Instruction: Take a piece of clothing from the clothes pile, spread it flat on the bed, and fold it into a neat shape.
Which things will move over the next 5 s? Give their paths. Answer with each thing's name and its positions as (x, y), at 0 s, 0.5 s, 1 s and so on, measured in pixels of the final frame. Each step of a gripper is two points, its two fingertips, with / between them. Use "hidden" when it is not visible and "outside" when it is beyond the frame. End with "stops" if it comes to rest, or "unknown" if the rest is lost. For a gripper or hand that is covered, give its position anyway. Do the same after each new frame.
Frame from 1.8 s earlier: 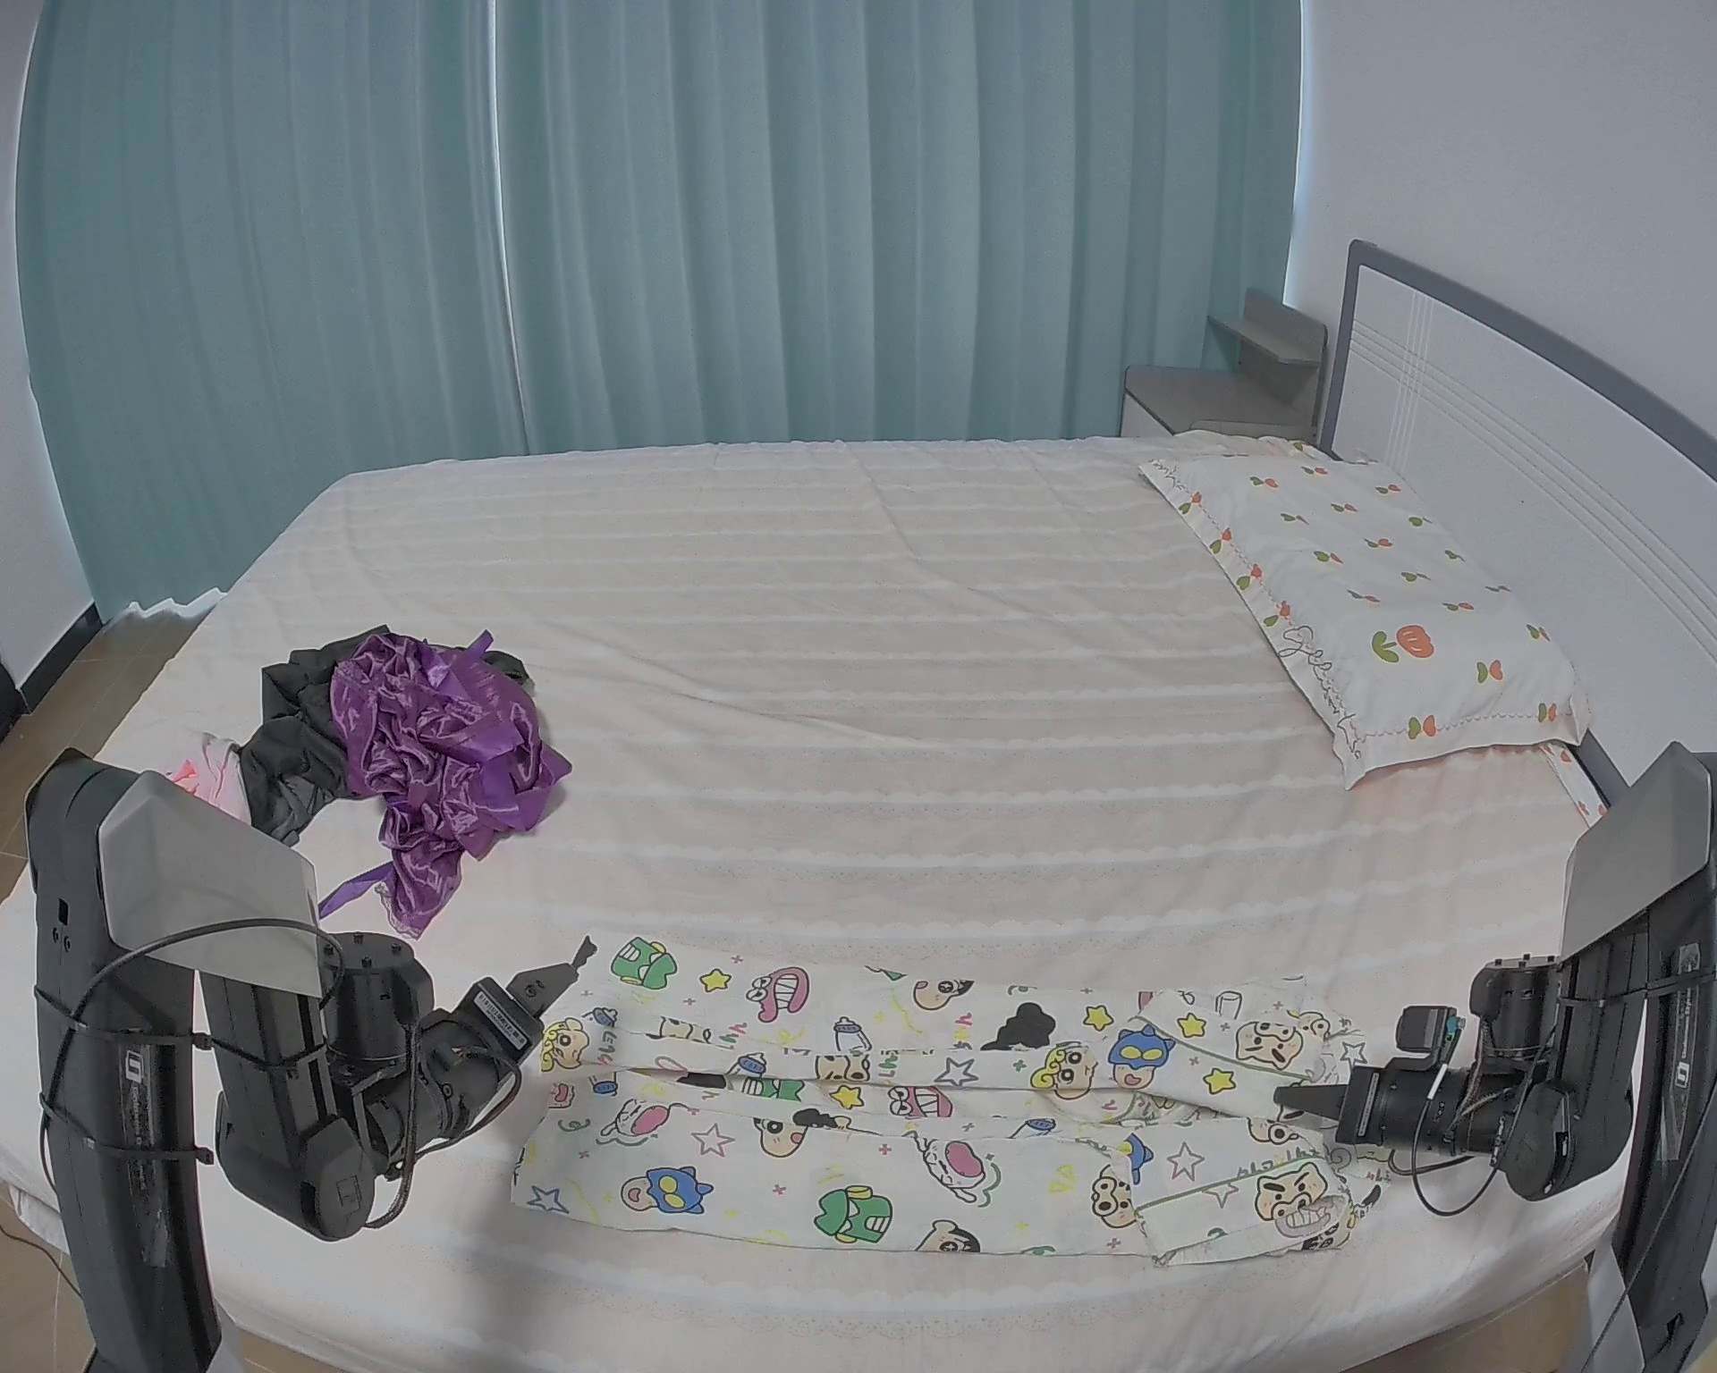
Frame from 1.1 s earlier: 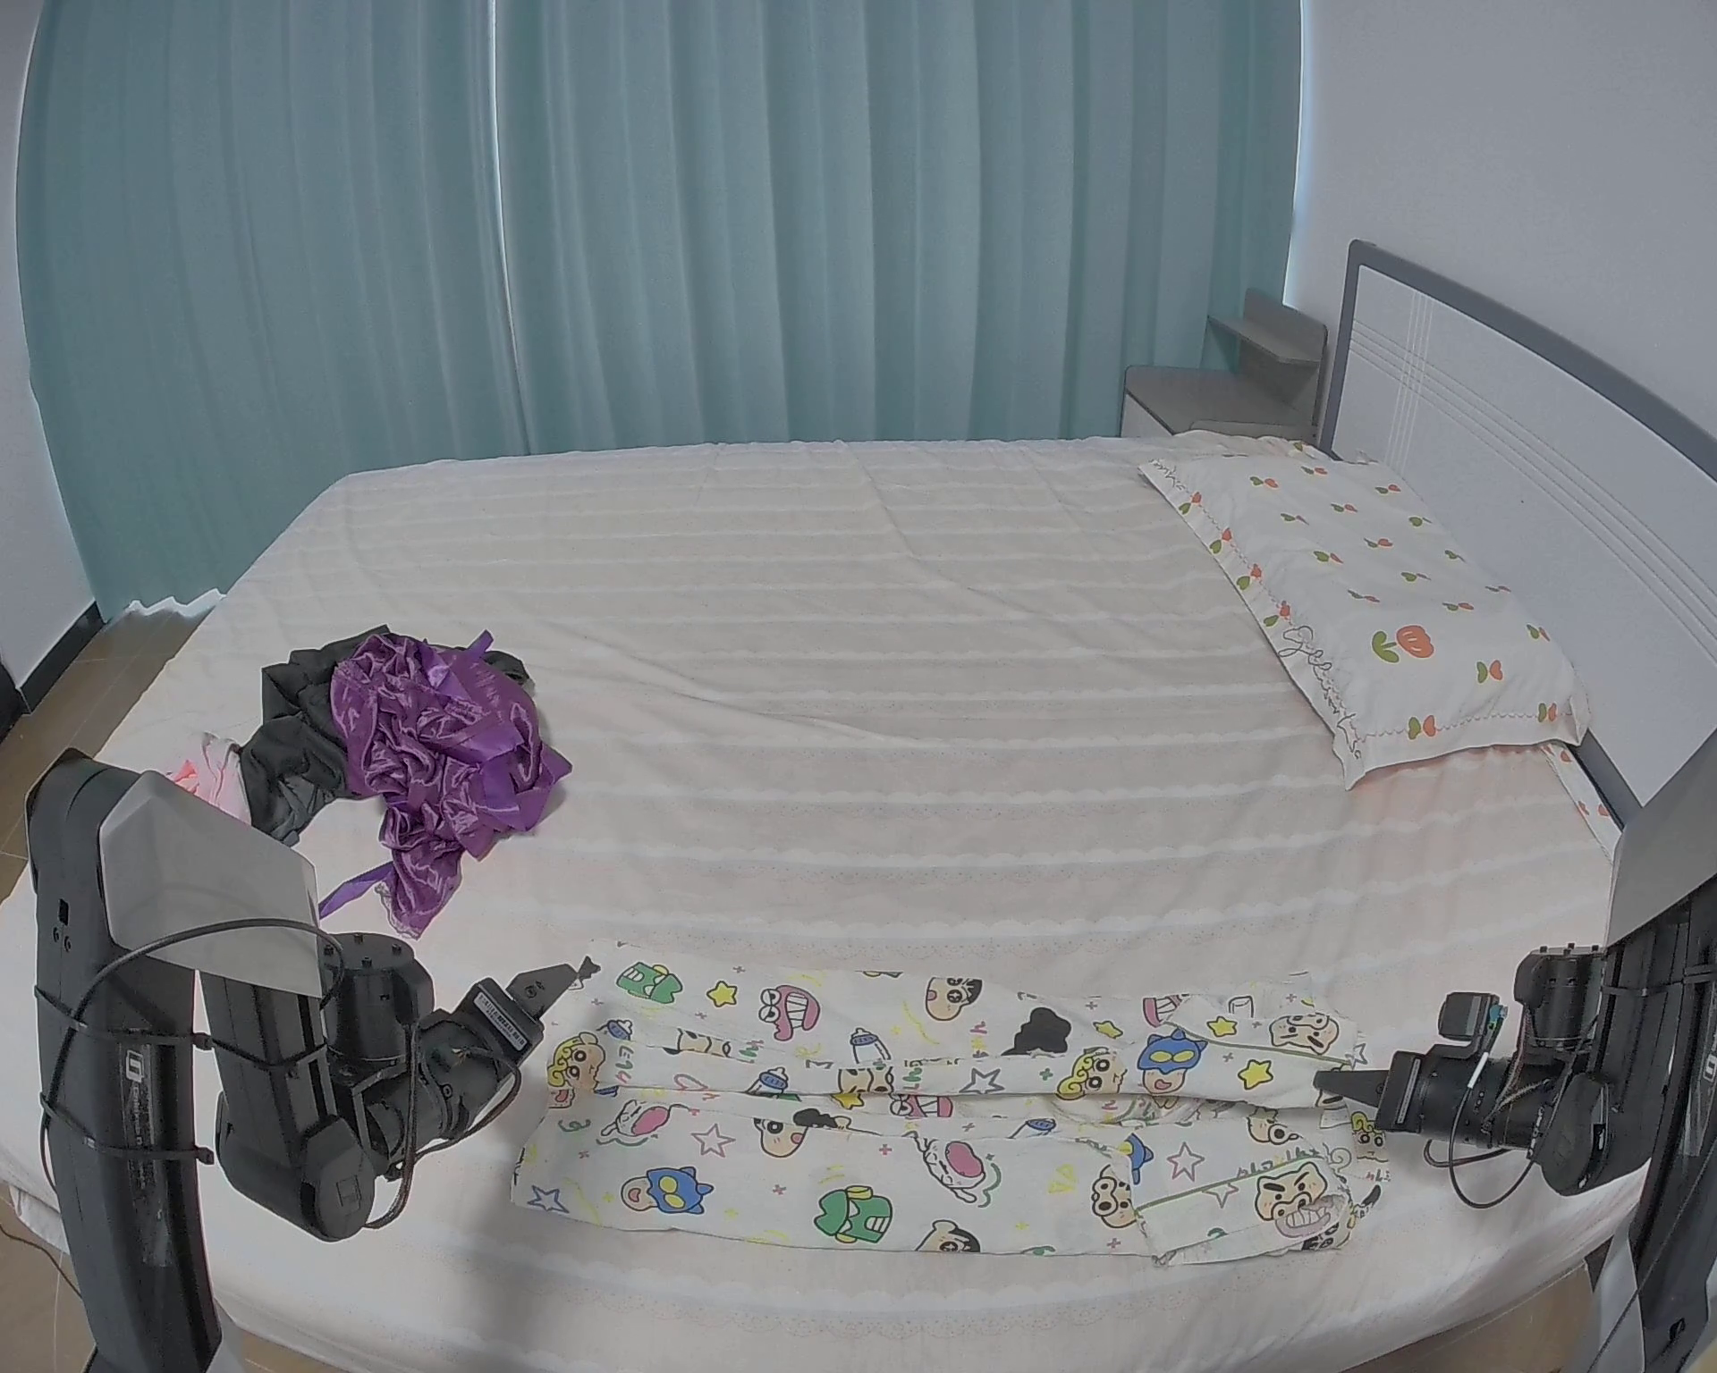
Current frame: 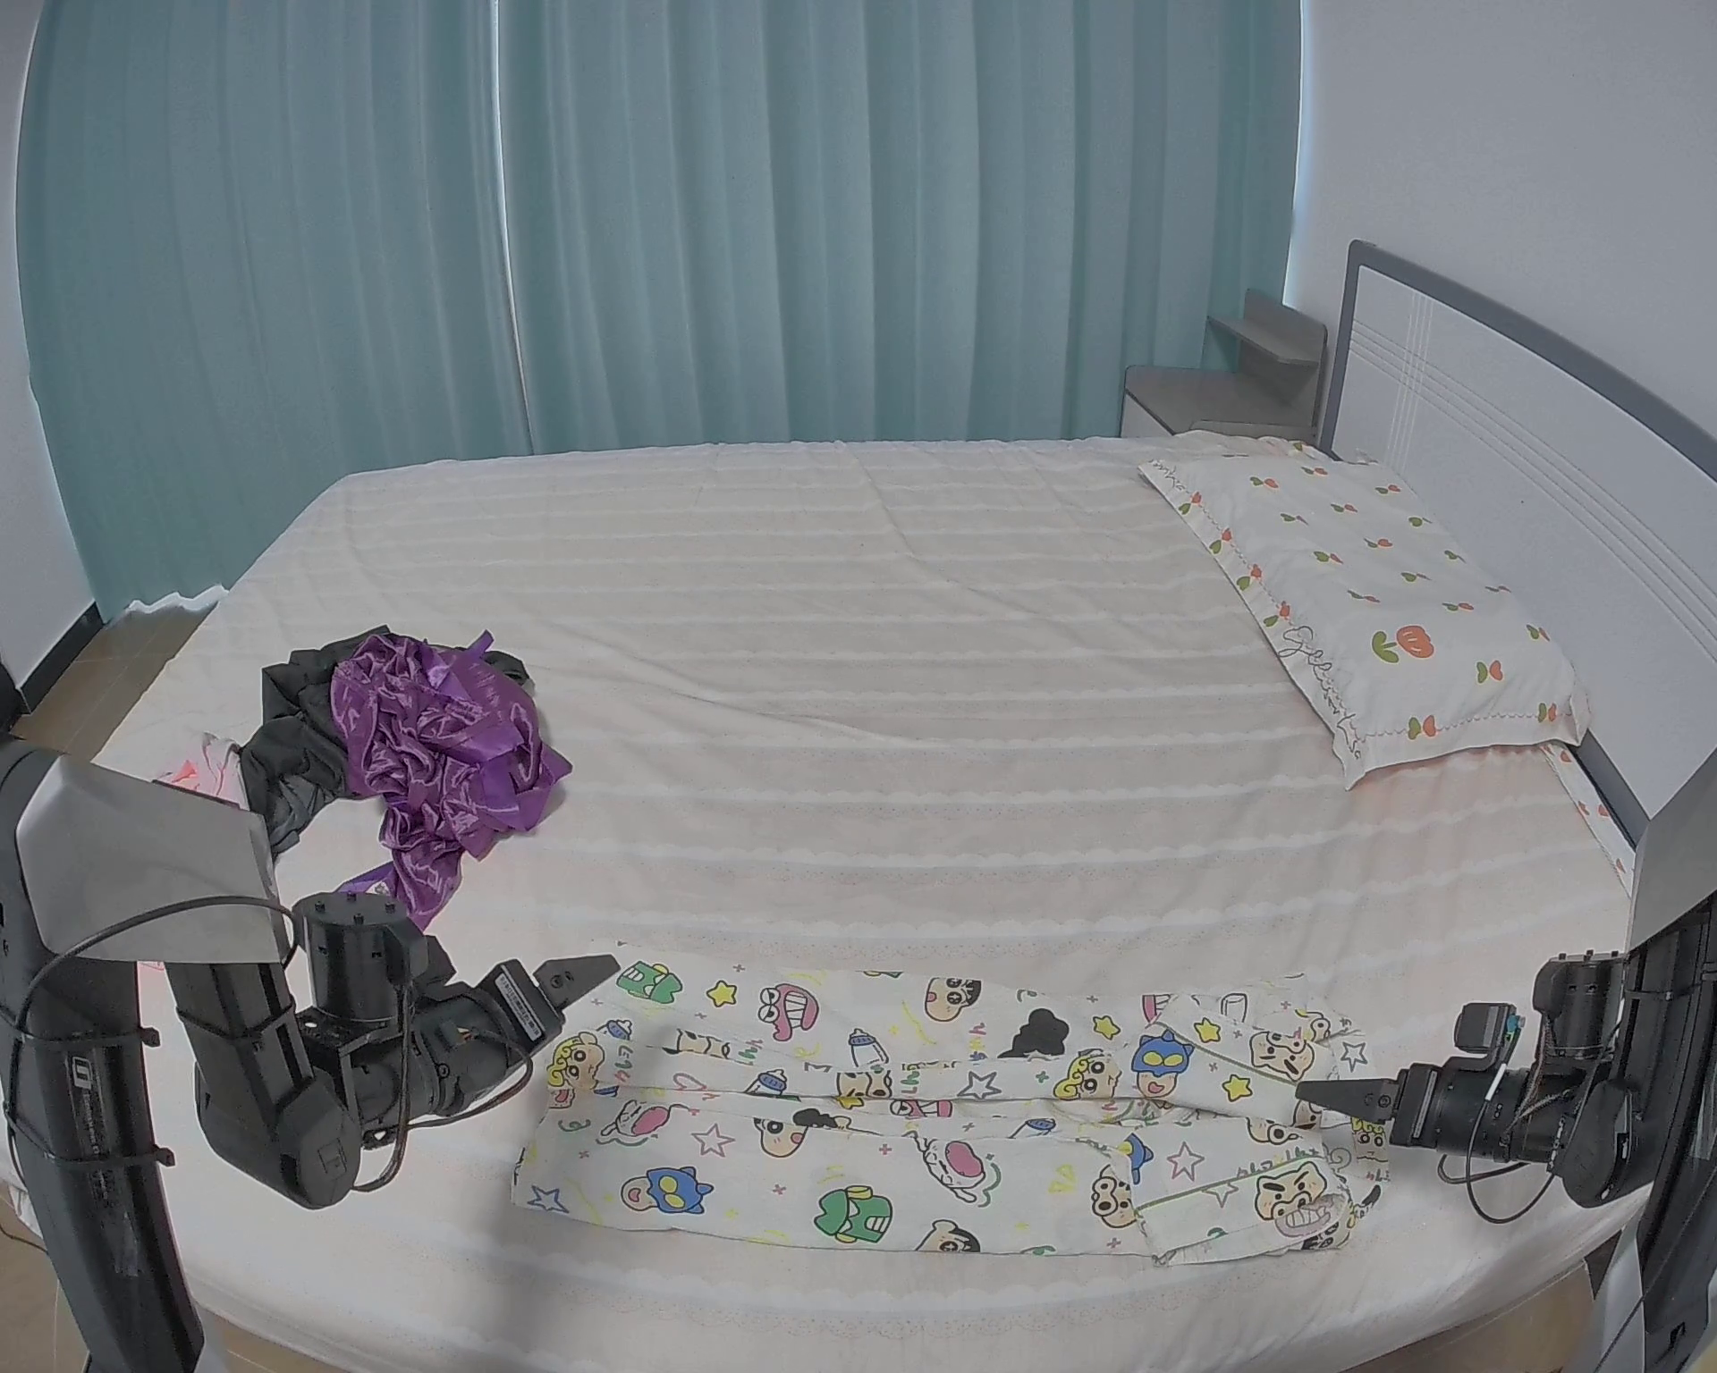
robot's left gripper: (538, 1038)/(614, 976) (531, 1012)/(623, 990) (548, 1023)/(637, 1004) (591, 1019)/(598, 1018) (589, 966)/(593, 965) (596, 904)/(600, 904) (601, 899)/(605, 898) (593, 938)/(609, 934) (555, 995)/(650, 972) (553, 970)/(639, 969) (562, 976)/(646, 999)
robot's right gripper: (1303, 1089)/(1357, 1099) (1302, 1094)/(1353, 1105) (1302, 1096)/(1354, 1106) (1300, 1100)/(1352, 1109) (1298, 1104)/(1351, 1111) (1295, 1110)/(1350, 1114) stops

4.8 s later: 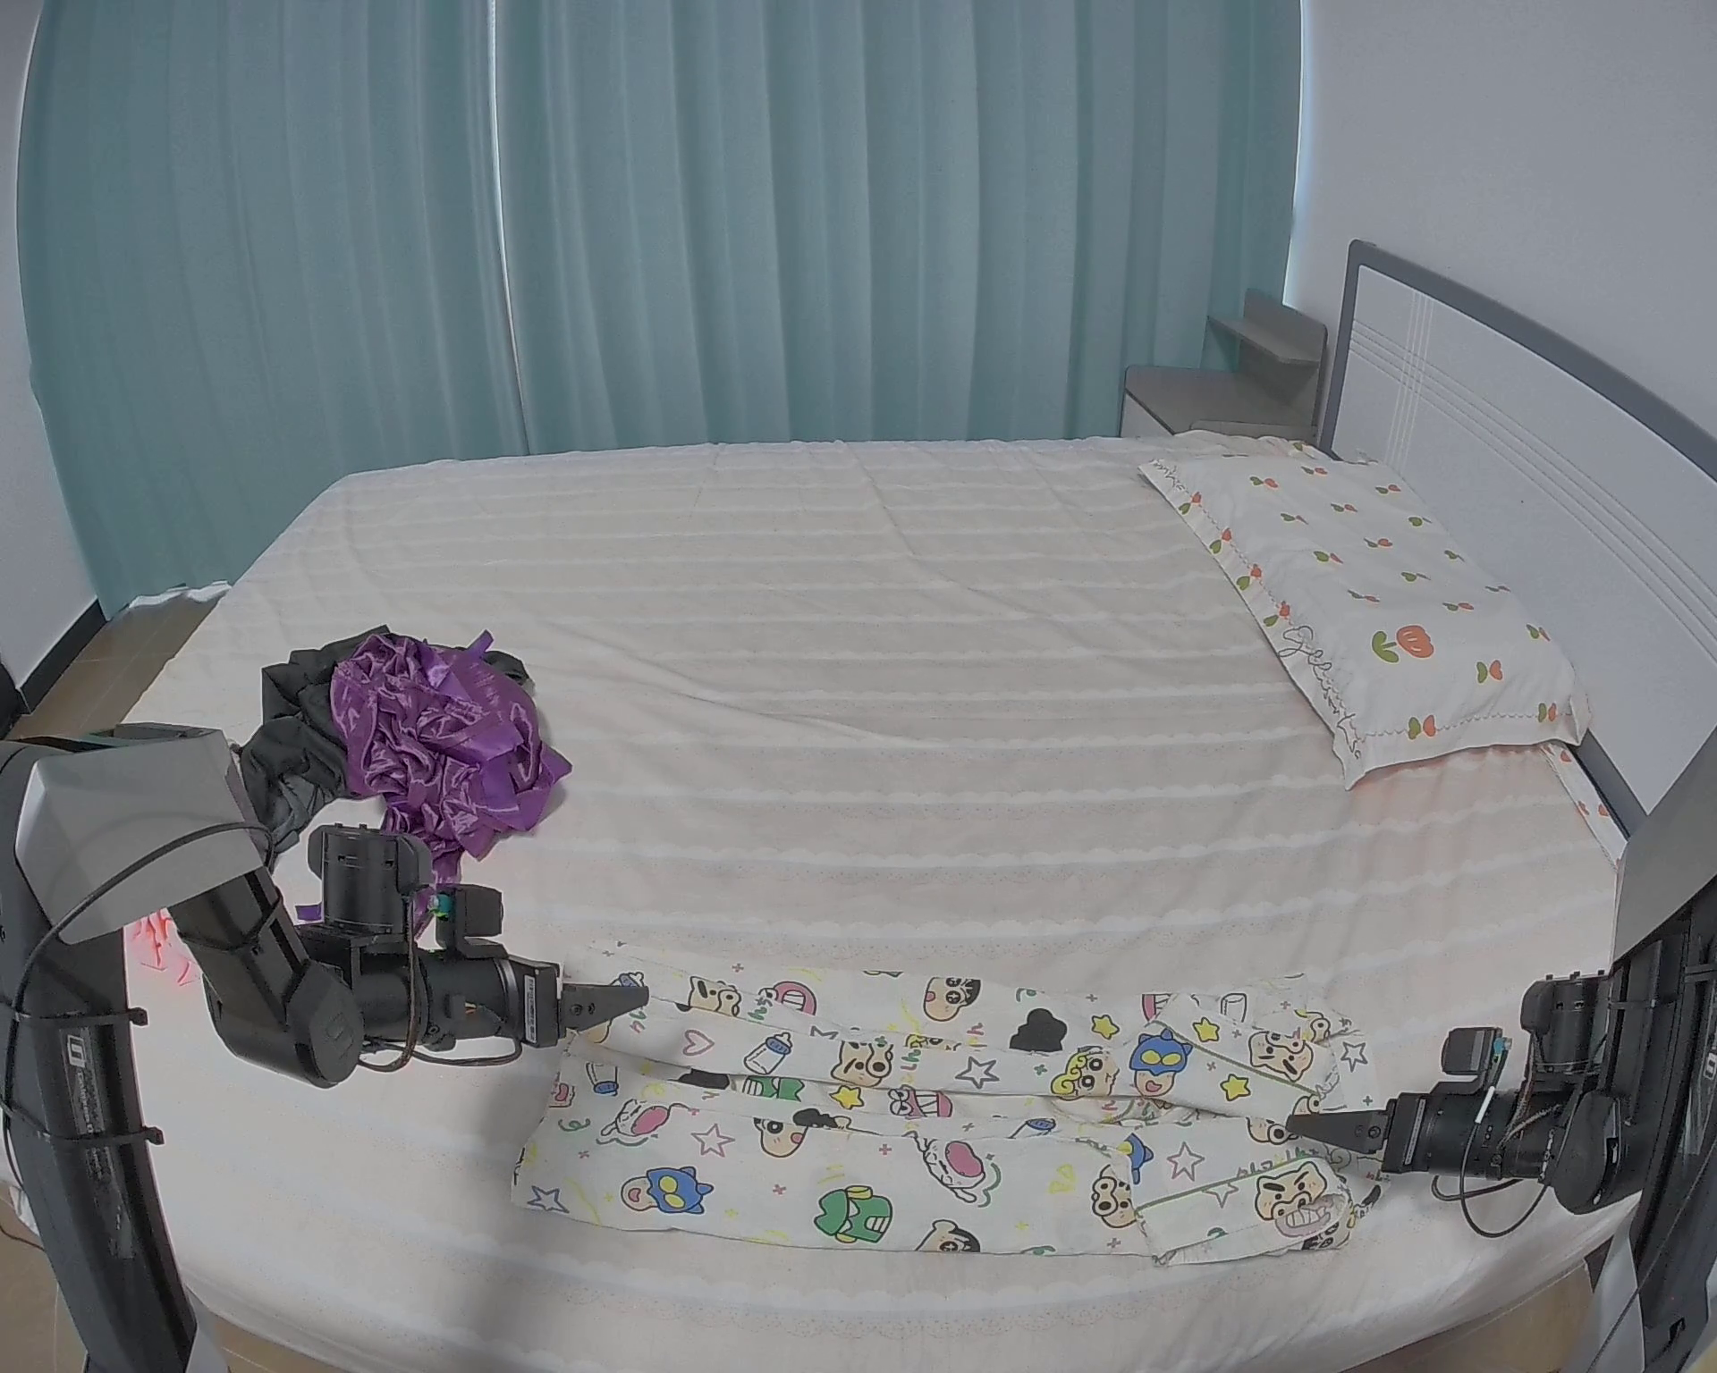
white cartoon-print garment: (952, 1107) (952, 1107) (952, 1107) (952, 1107) (951, 1106) (942, 1098) (930, 1089) (920, 1081) (928, 1089) (942, 1102) (947, 1109)
robot's left gripper: (556, 974)/(641, 997) (575, 977)/(659, 1002) (587, 984)/(670, 1010) (623, 989)/(639, 993) (591, 950)/(596, 951) (618, 882)/(622, 882) (631, 827)/(635, 827) (639, 799)/(644, 798) (616, 839)/(621, 838) (588, 914)/(592, 914) (552, 981)/(556, 981)

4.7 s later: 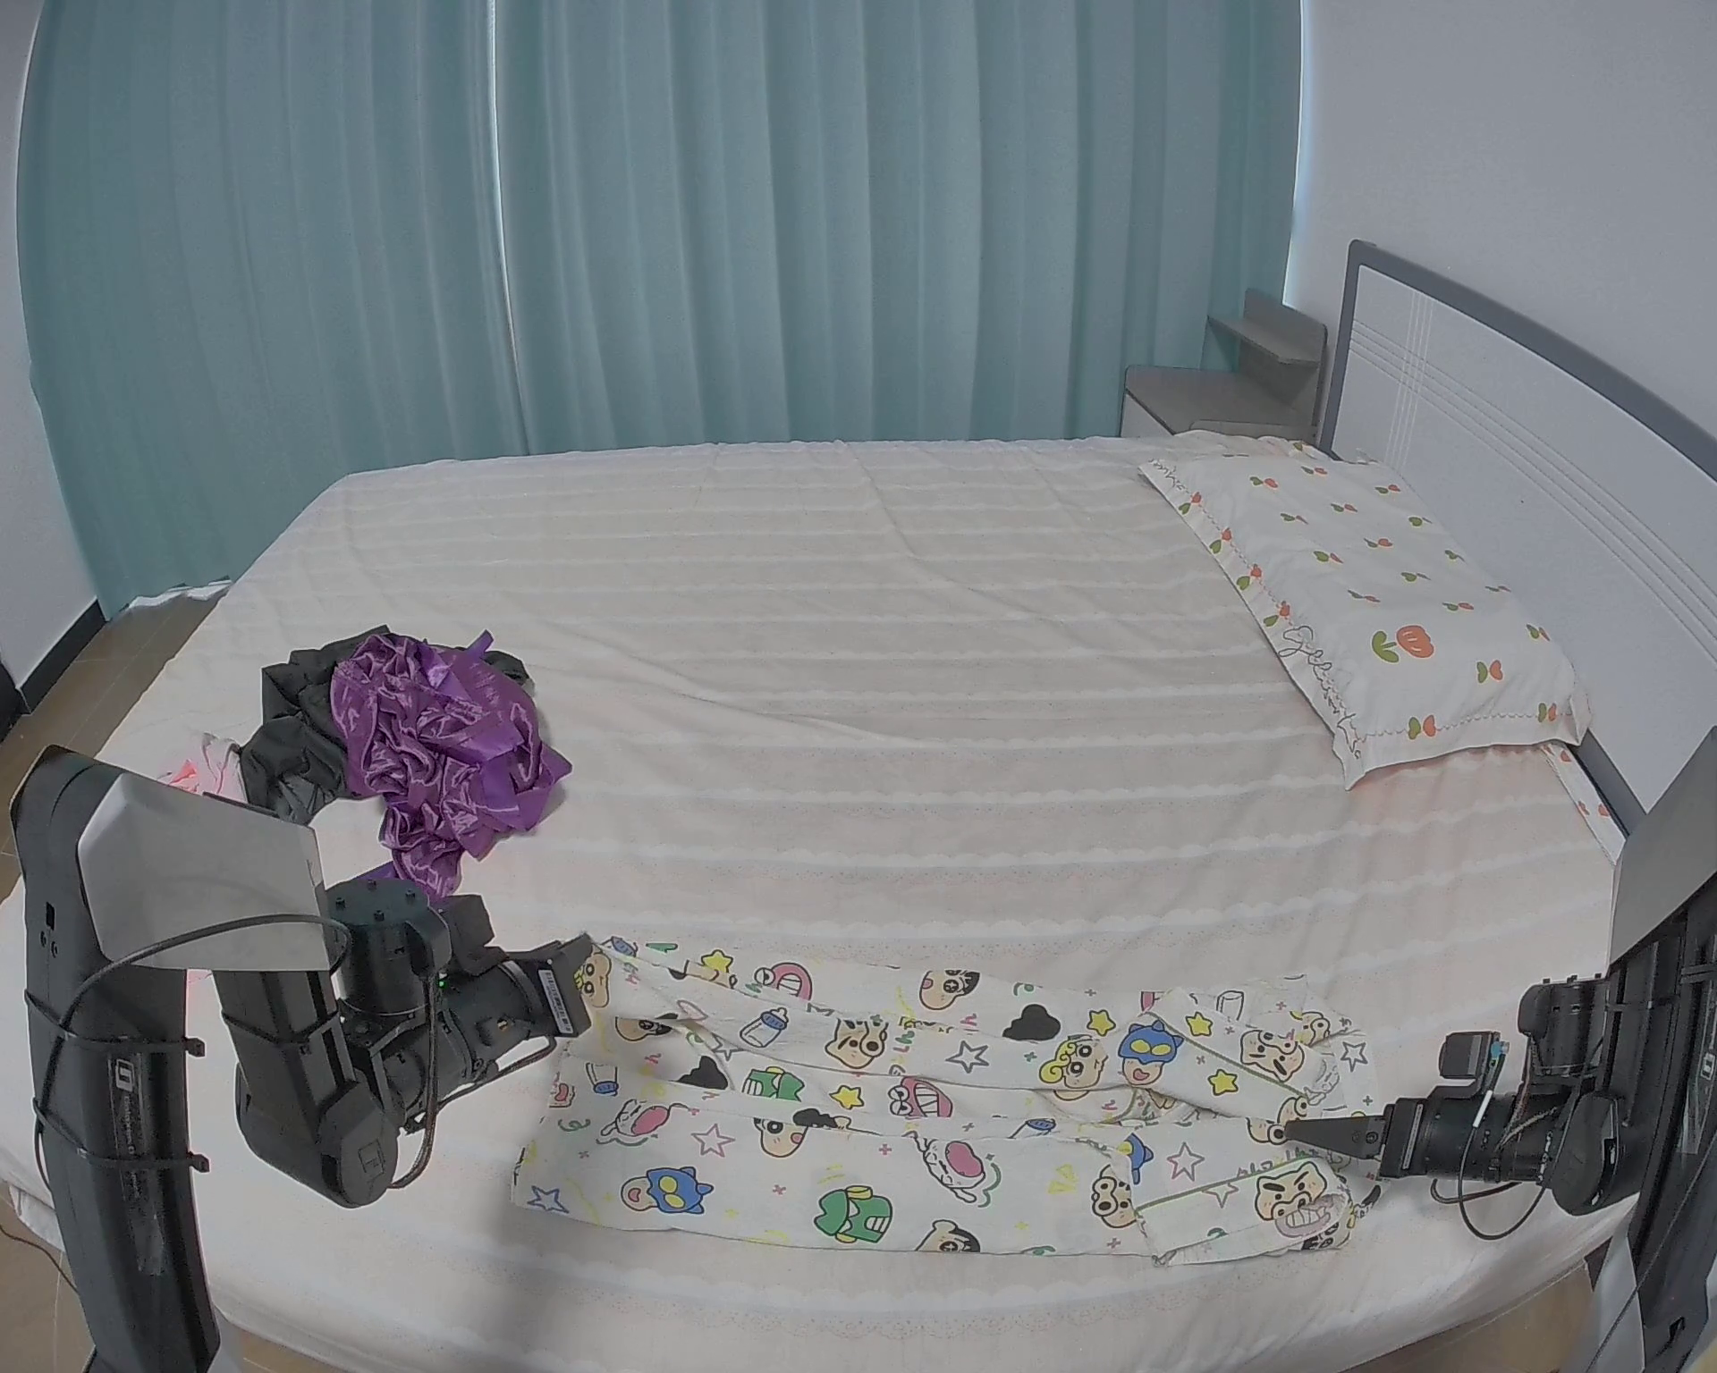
robot's left gripper: (574, 948)/(579, 948) (553, 1010)/(558, 1011) (541, 1055)/(545, 1056) (521, 1080)/(570, 1092) (514, 1107)/(600, 1077) (522, 1096)/(604, 1057) stops
robot's right gripper: (1291, 1128)/(1348, 1128) (1292, 1127)/(1348, 1127) (1292, 1127)/(1349, 1127) (1294, 1125)/(1351, 1125) (1299, 1113)/(1356, 1117) (1253, 1035)/(1316, 1056) (1247, 1059)/(1298, 1074) (1282, 1055)/(1285, 1056) (1289, 1012)/(1292, 1013) (1271, 980)/(1274, 981) (1260, 966)/(1265, 968)

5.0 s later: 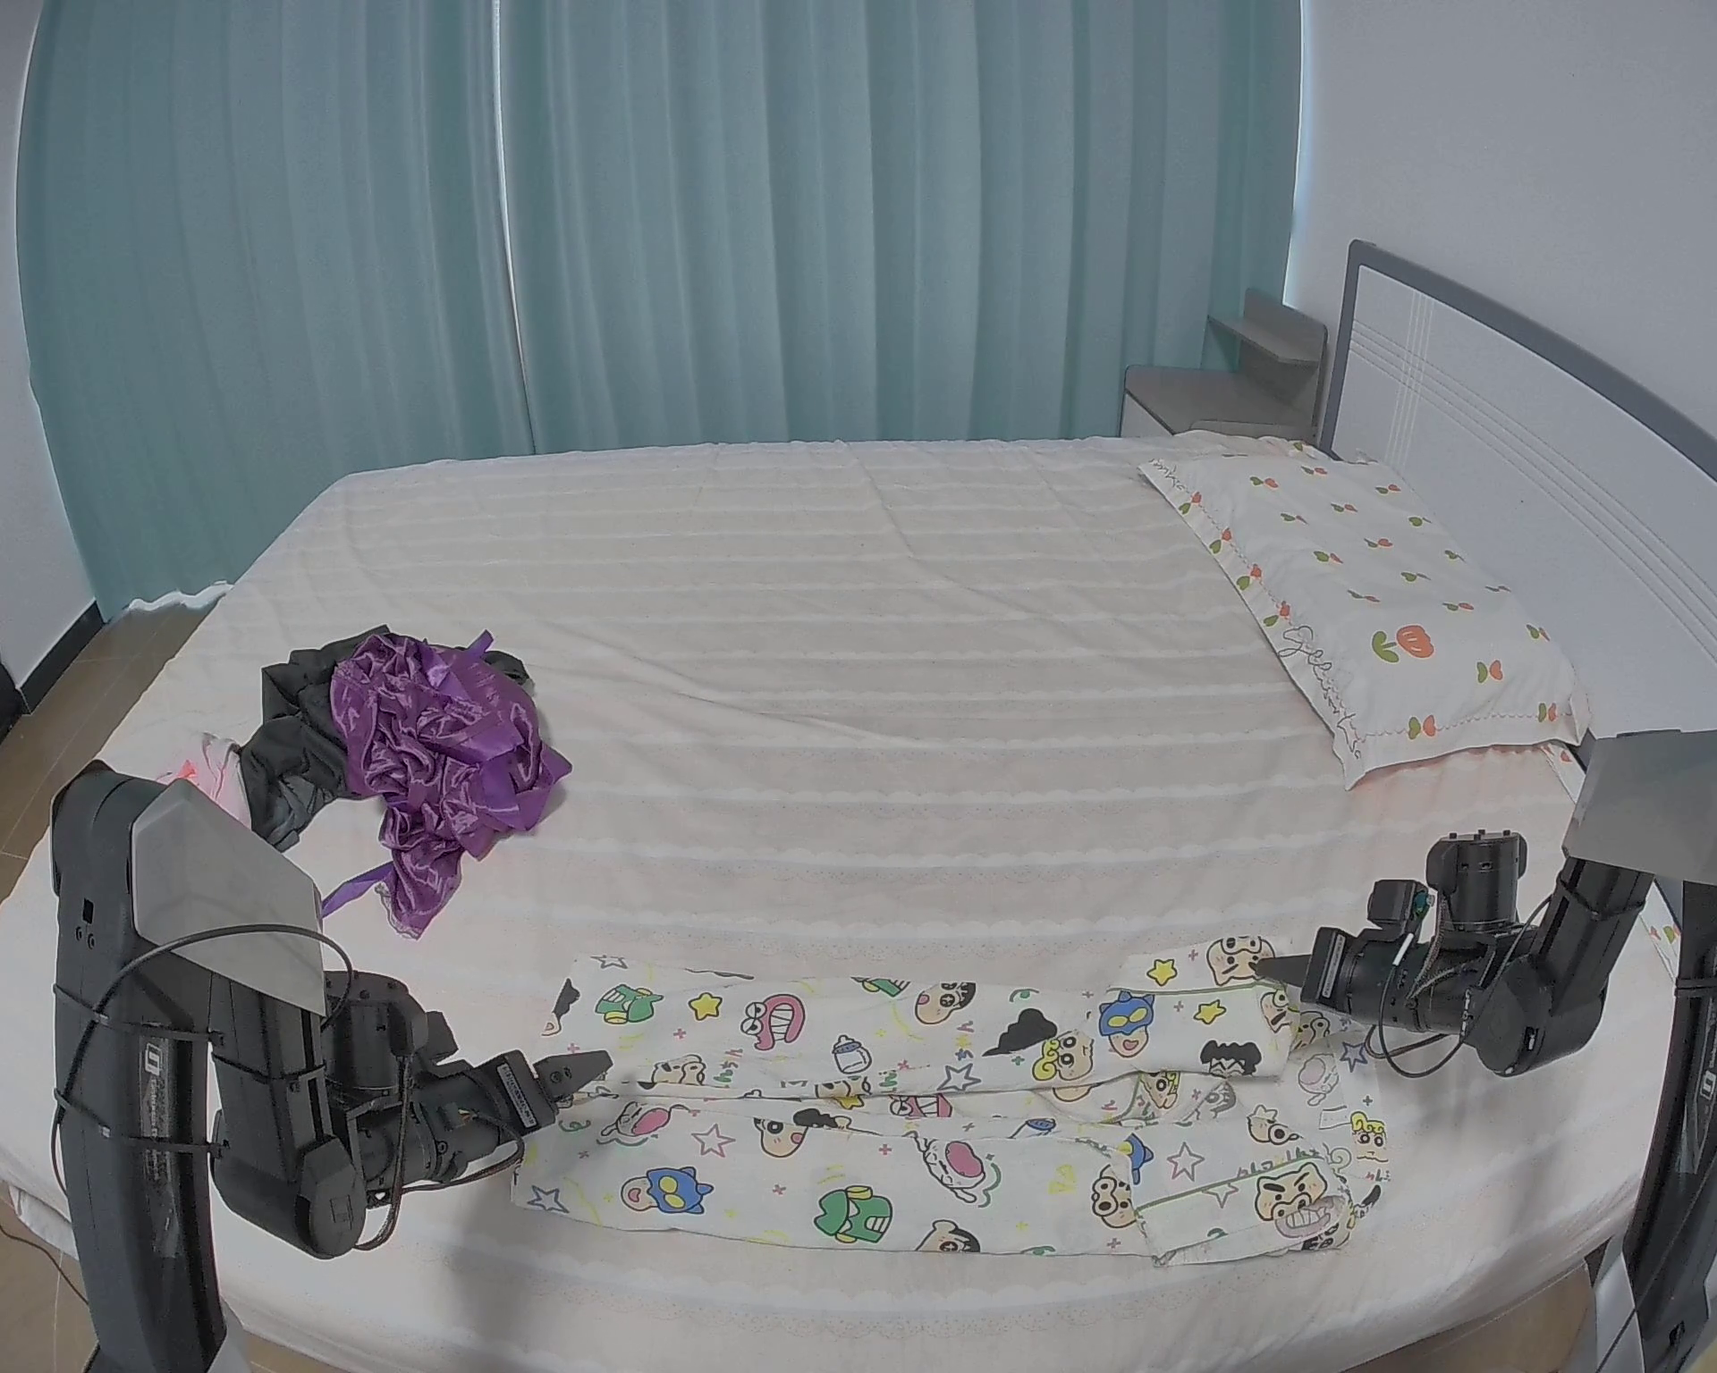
robot's right gripper: (1260, 966)/(1265, 968) (1261, 946)/(1326, 976) (1243, 1026)/(1313, 1049) (1221, 1047)/(1295, 1065) (1242, 1055)/(1246, 1056) (1275, 1055)/(1278, 1056) (1290, 1077)/(1294, 1078) (1298, 1088)/(1302, 1089) (1278, 1091)/(1356, 1104) (1317, 1083)/(1382, 1122) (1300, 1070)/(1367, 1098)

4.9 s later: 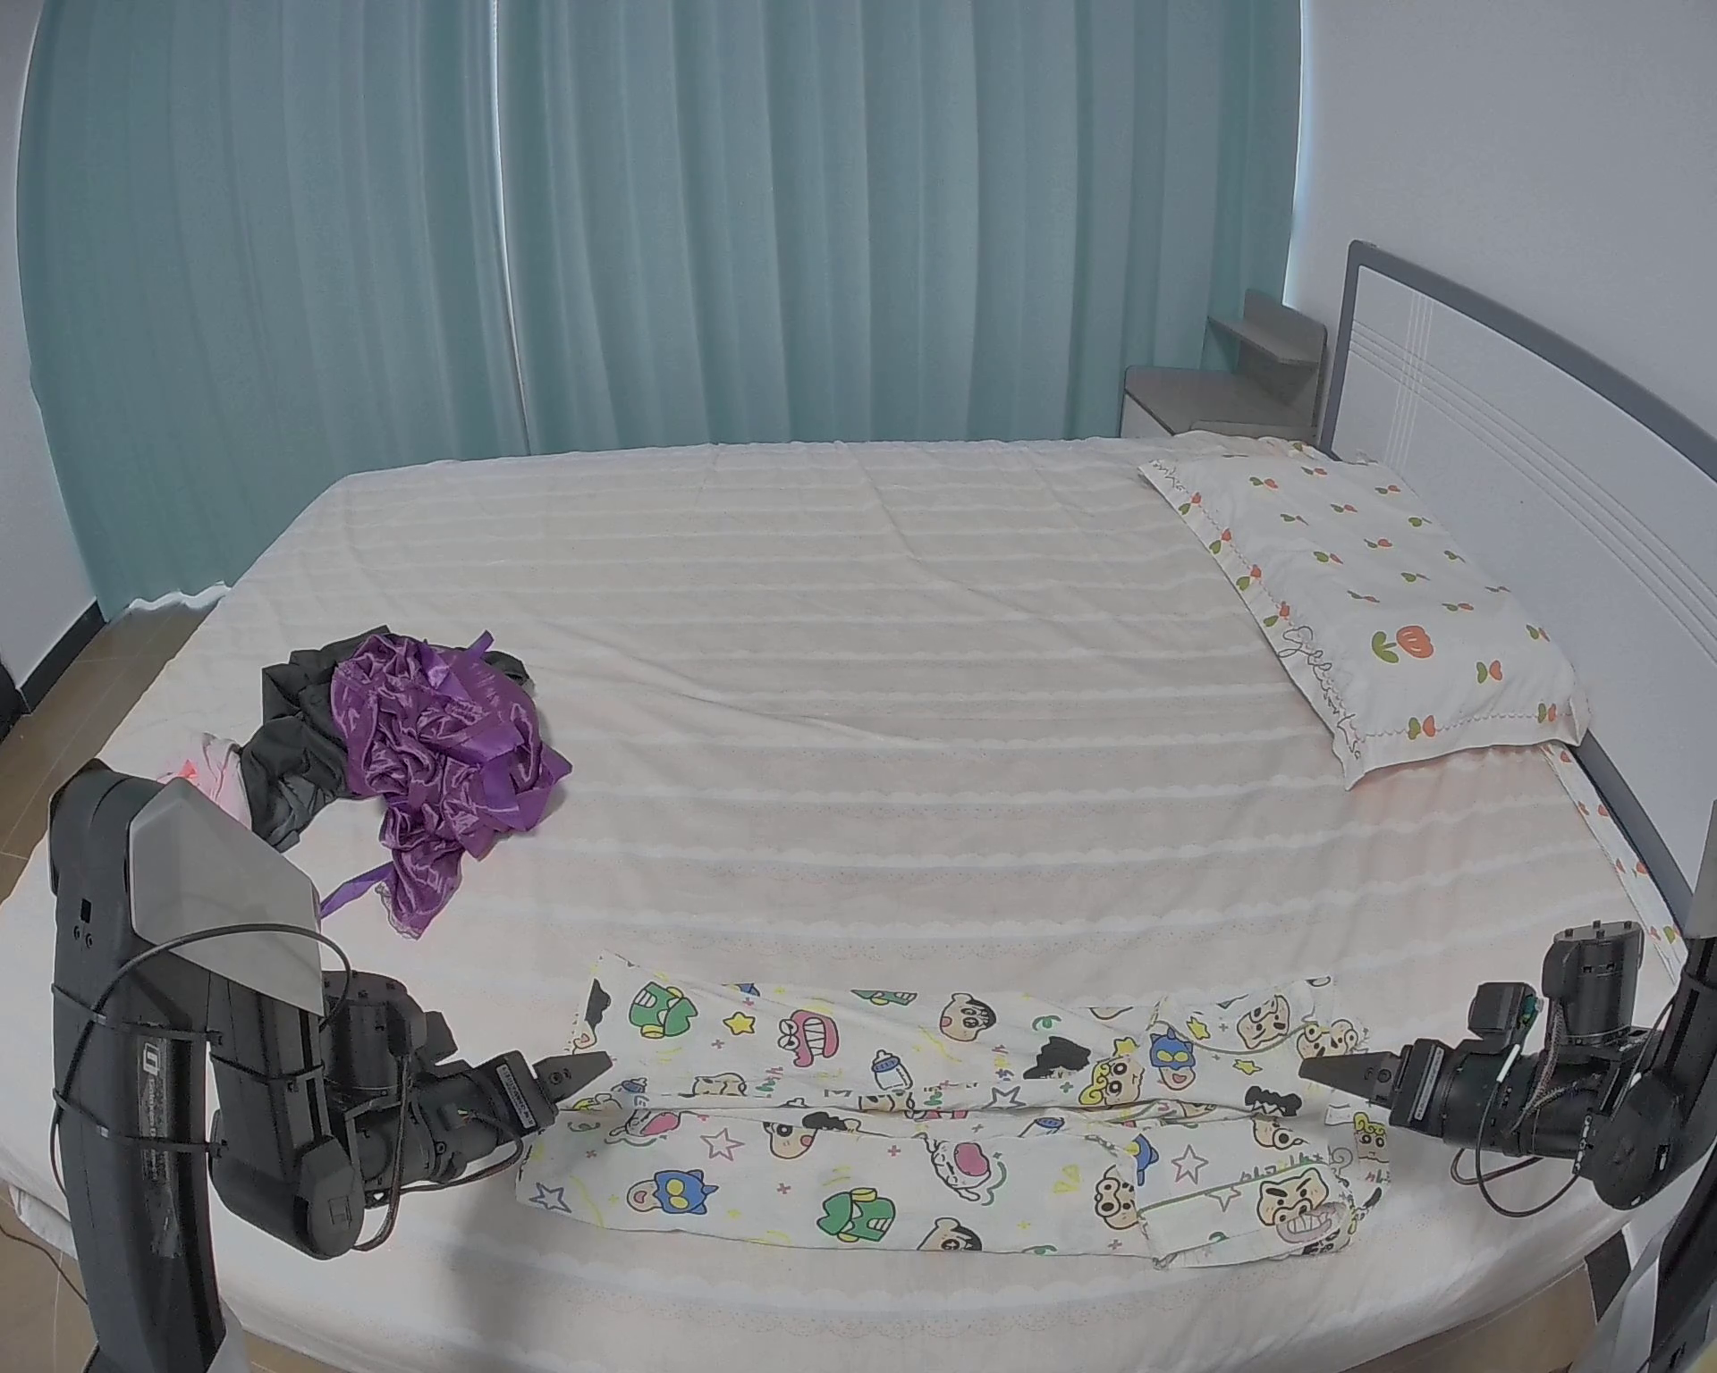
white cartoon-print garment: (960, 1113) (960, 1113) (960, 1113) (960, 1113) (958, 1111) (942, 1108) (844, 1094) (684, 1074) (551, 1055) (533, 1049) (612, 1063)
robot's left gripper: (521, 1098)/(604, 1060) (525, 1059)/(613, 1026) (547, 1032)/(643, 1024) (560, 1065)/(661, 1081) (616, 1077)/(621, 1077) (583, 1039)/(589, 1040) (484, 1010)/(489, 1010) (306, 939)/(310, 938) (174, 899)/(178, 897) (268, 899)/(273, 897) (488, 915)/(494, 914)
robot's right gripper: (1305, 1064)/(1373, 1092) (1296, 1088)/(1364, 1118) (1303, 1096)/(1371, 1128) stops

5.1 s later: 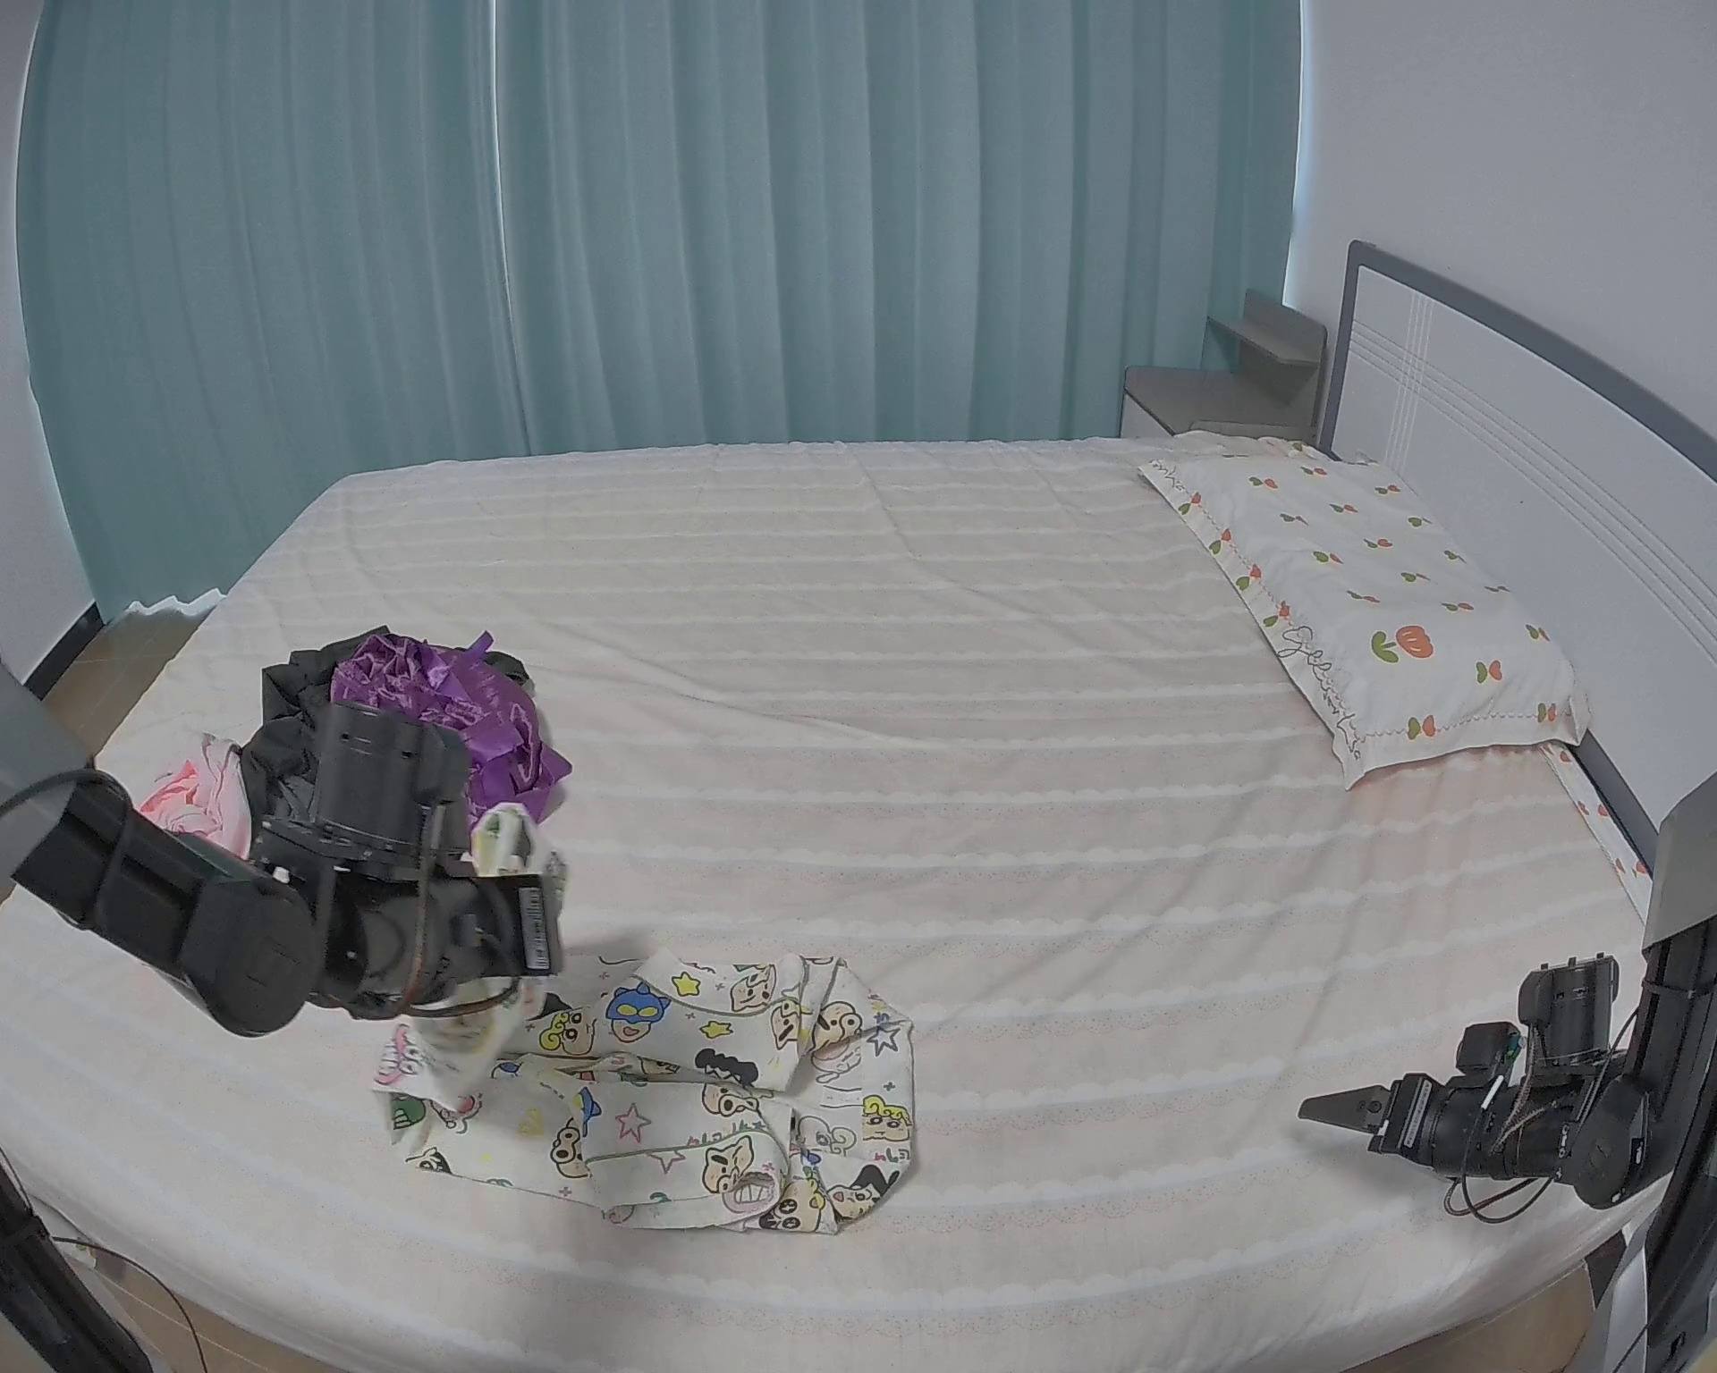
white cartoon-print garment: (630, 1067) (653, 1073) (676, 1080) (690, 1075) (690, 1053) (710, 1040) (784, 1042) (890, 1045) (898, 1056) stops
robot's left gripper: (541, 921)/(548, 920) (710, 958)/(717, 958) (751, 972)/(781, 971) (691, 985)/(834, 971) (621, 1063)/(763, 1031) (587, 1054)/(710, 999) (561, 1063)/(667, 1003) (564, 1058)/(661, 989) (579, 1066)/(666, 993) stops
robot's right gripper: (1306, 1108)/(1373, 1142) (1304, 1111)/(1372, 1144) (1302, 1115)/(1371, 1147) (1301, 1118)/(1369, 1149) (1300, 1119)/(1369, 1150) (1302, 1114)/(1372, 1145) (1264, 1080)/(1336, 1100) (1097, 1047)/(1184, 1052) (1032, 1119)/(1123, 1116) (1004, 1111)/(1095, 1107) (1039, 1107)/(1047, 1107)

